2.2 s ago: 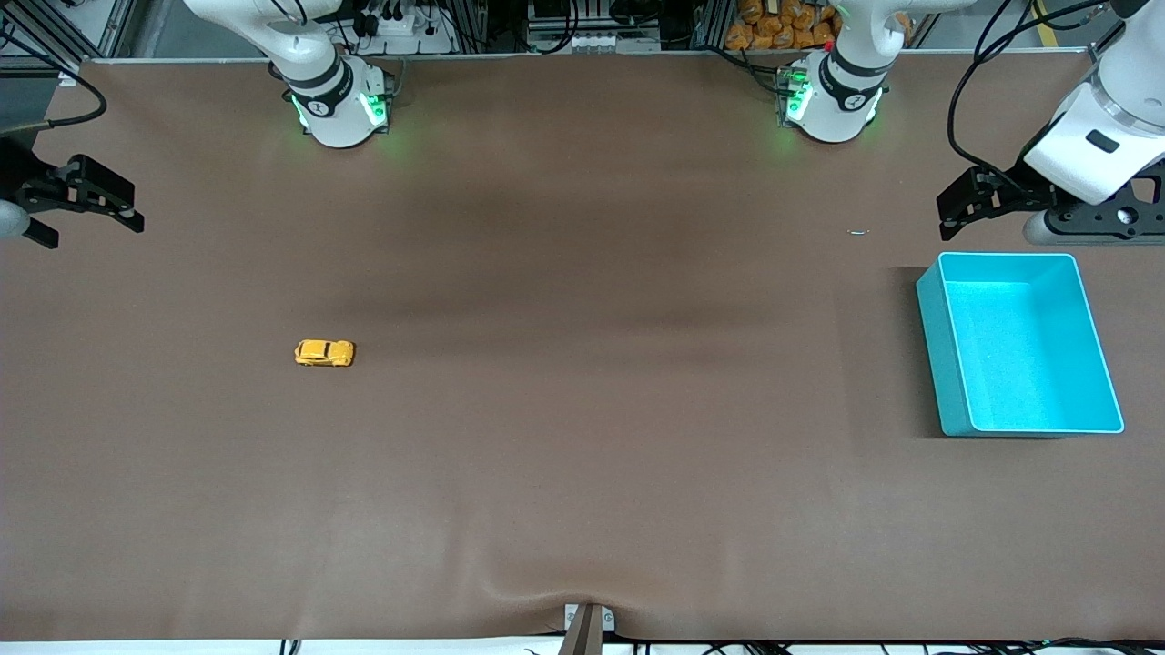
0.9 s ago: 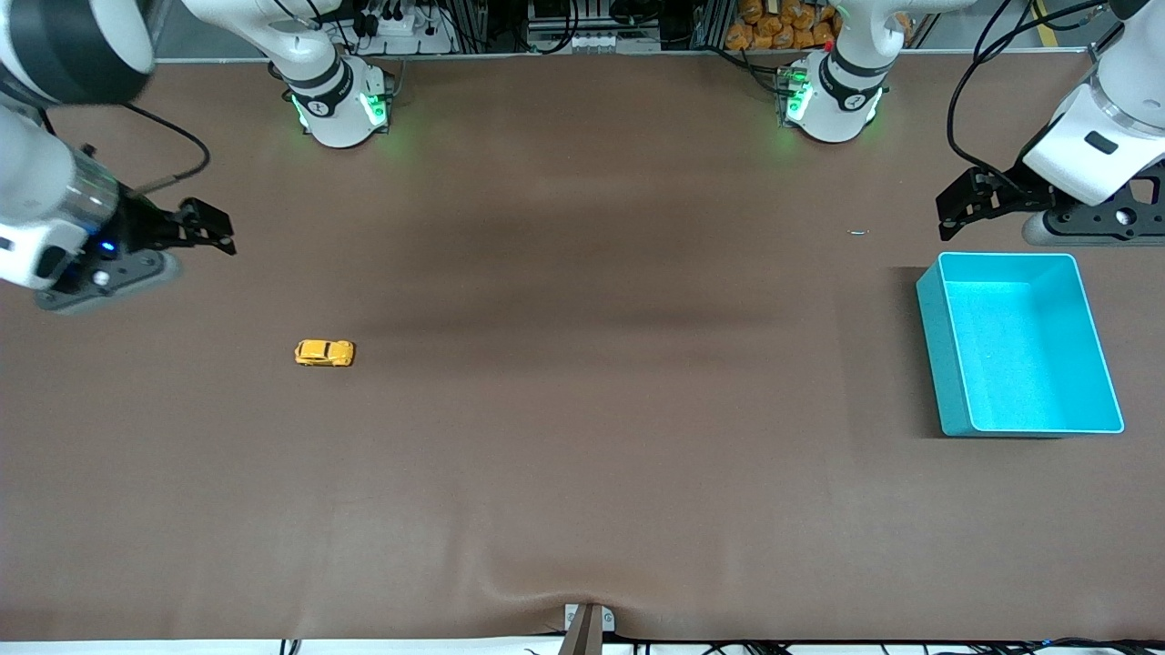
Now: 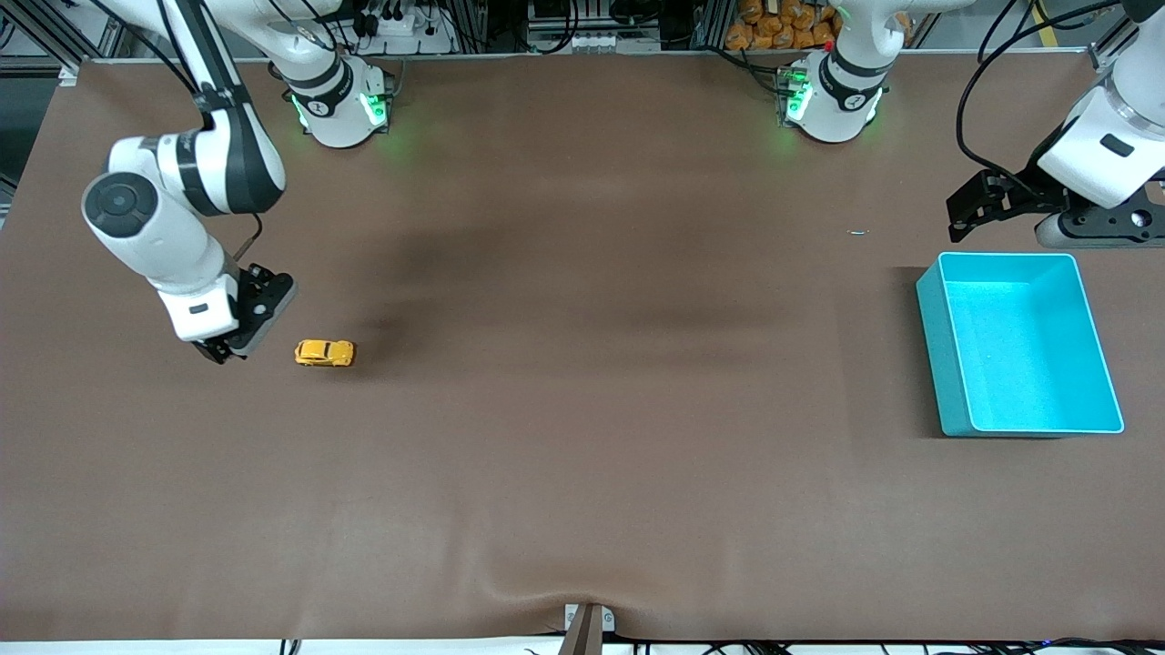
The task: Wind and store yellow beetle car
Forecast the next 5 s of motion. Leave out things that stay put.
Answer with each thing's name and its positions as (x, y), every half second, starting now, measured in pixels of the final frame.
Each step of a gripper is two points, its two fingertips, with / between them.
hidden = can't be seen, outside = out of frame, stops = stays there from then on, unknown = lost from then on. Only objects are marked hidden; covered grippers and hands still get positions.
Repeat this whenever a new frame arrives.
yellow beetle toy car: (324, 353) (324, 353) (324, 353) (324, 353) (324, 353) (324, 353) (323, 353) (314, 353) (295, 352) (275, 351) (265, 351)
robot's right gripper: (242, 355)/(275, 310) (277, 365)/(293, 325) (298, 373)/(309, 335) (310, 370)/(317, 336) (318, 365)/(325, 336) (321, 360)/(325, 342) (321, 360)/(325, 342) (310, 360)/(314, 342) (291, 360)/(296, 342) (269, 360)/(273, 341) (258, 360)/(261, 341)

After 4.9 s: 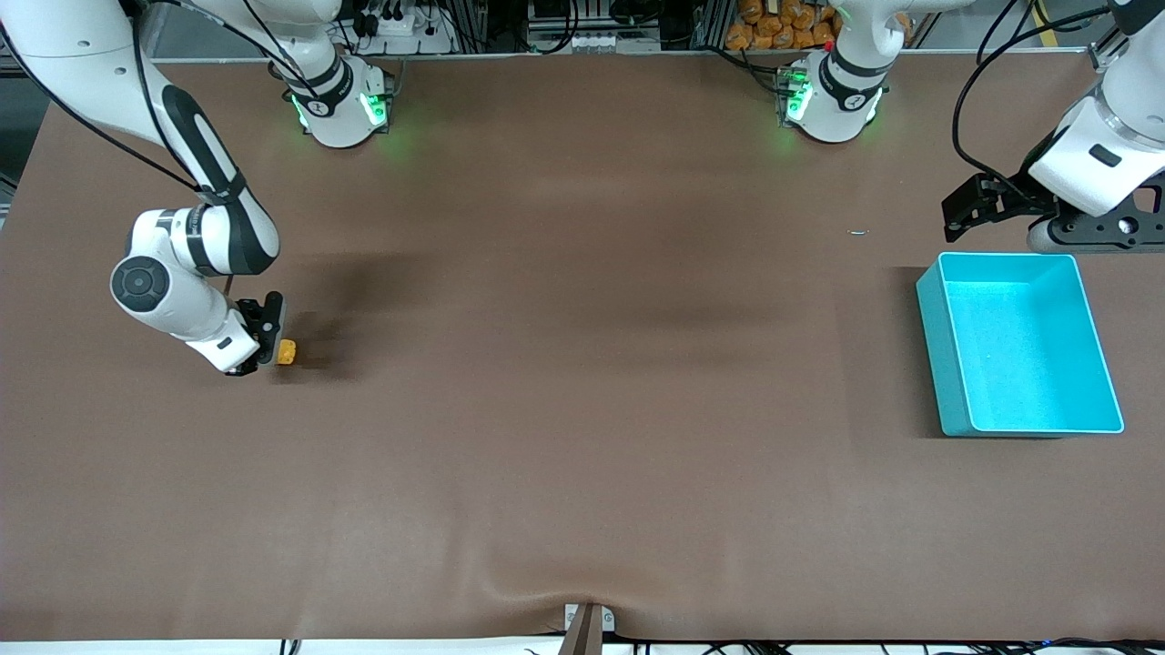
yellow beetle toy car: (268, 351) (259, 351) (255, 351) (400, 347) (555, 342) (733, 329) (857, 312) (890, 308) stops
robot's left gripper: (951, 236)/(1027, 235) (949, 234)/(1025, 233) (948, 233)/(1025, 233) (947, 232)/(1023, 232) (947, 231)/(1023, 231) (937, 232)/(1010, 226) (916, 237)/(981, 223) (909, 259)/(959, 234) (894, 290)/(922, 248) (923, 304)/(930, 258) (928, 312)/(926, 267)
robot's right gripper: (262, 360)/(265, 341) (253, 360)/(256, 341) (249, 365)/(253, 341) (243, 377)/(253, 332) (233, 376)/(244, 331) (228, 374)/(241, 329) (221, 381)/(236, 336) (134, 408)/(162, 355) (75, 403)/(131, 353) (69, 366)/(138, 340) (50, 293)/(124, 287)

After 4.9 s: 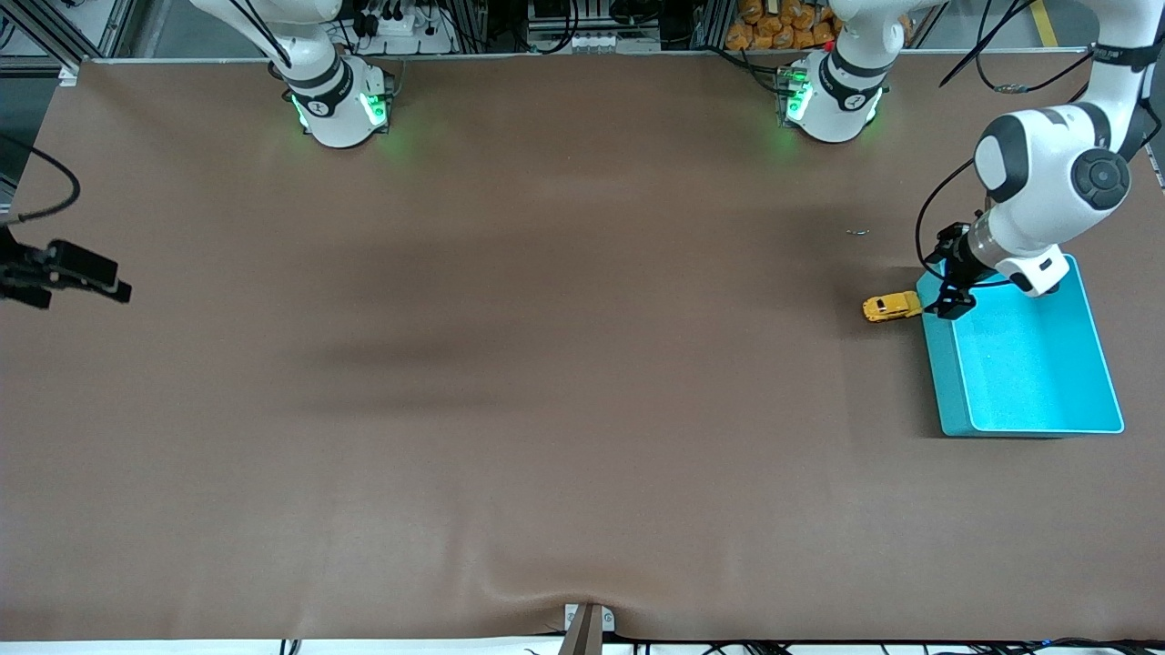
yellow beetle toy car: (892, 307) (892, 307) (892, 307) (892, 307) (891, 309) (887, 318) (886, 324) (955, 323) (1036, 330) (1044, 348) (1036, 358)
robot's left gripper: (931, 310)/(929, 264) (914, 318)/(913, 274) (899, 325)/(899, 282) (892, 328)/(891, 286) (890, 331)/(888, 295) (886, 330)/(885, 309) (880, 333)/(883, 311) (953, 331)/(964, 309) (1022, 334)/(1042, 318) (1032, 345)/(1059, 338) (1021, 354)/(1048, 353)
robot's right gripper: (52, 300)/(126, 294) (50, 272)/(124, 268) (66, 261)/(139, 258) (58, 241)/(131, 239) (44, 233)/(119, 230) stops

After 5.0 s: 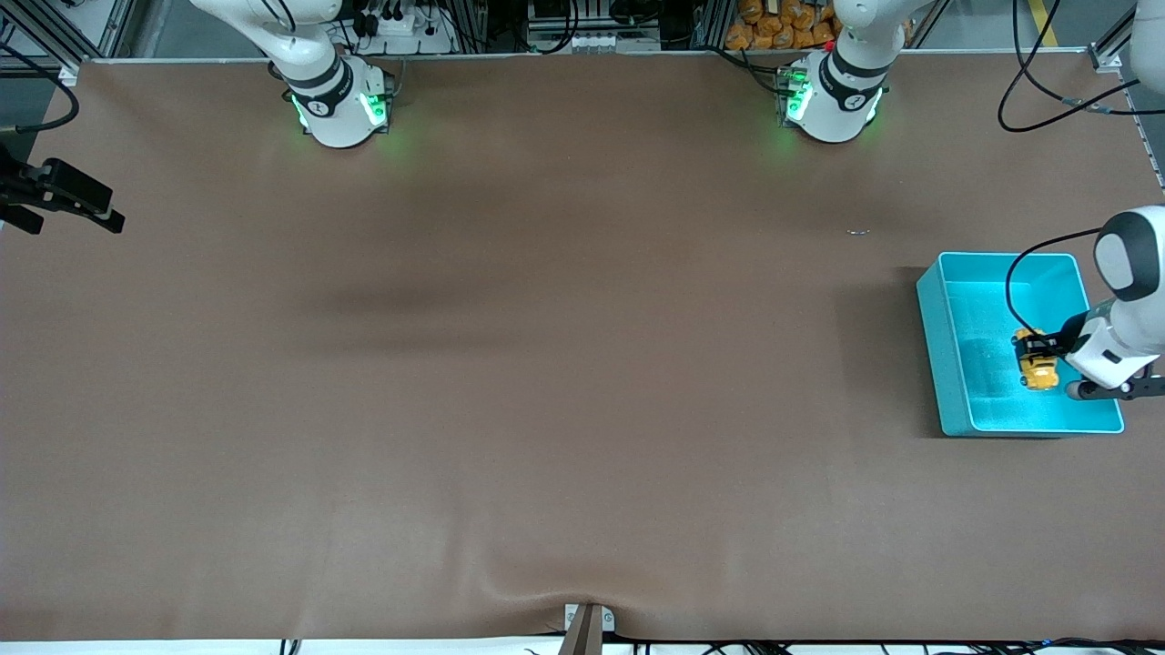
yellow beetle toy car: (1036, 358) (1011, 363) (998, 366) stops
robot's left gripper: (1021, 355)/(1047, 353) (996, 357)/(1021, 356) (982, 362)/(1005, 361) (981, 366)/(1030, 364) (1009, 368)/(1062, 365) (1029, 355)/(1089, 349) (995, 334)/(1061, 325) (991, 291)/(1059, 281) (949, 241)/(1023, 238) (945, 226)/(1021, 229) (957, 261)/(1035, 263)

